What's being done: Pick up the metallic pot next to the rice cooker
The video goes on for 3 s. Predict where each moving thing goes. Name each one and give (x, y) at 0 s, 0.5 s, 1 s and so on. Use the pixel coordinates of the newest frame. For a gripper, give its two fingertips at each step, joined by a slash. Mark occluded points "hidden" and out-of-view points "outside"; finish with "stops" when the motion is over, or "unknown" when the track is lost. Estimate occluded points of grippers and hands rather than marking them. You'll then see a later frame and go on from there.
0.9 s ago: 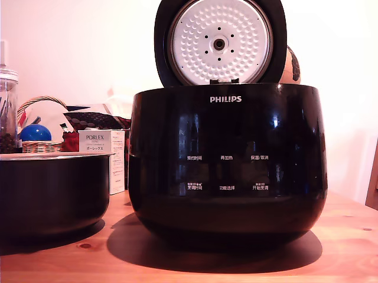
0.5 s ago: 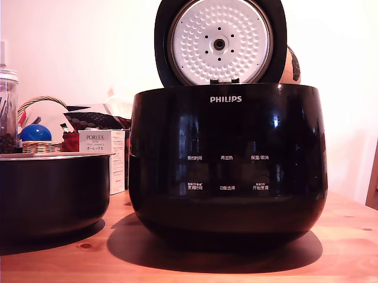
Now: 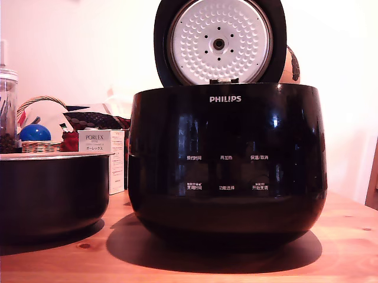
dark metallic pot: (40, 198) (40, 198) (40, 198) (40, 198) (40, 198) (34, 186) (35, 120)
black robot gripper: outside outside outside (9, 160)/(18, 155) (24, 190)/(29, 184) (32, 189)/(36, 183) (30, 122)/(34, 119)

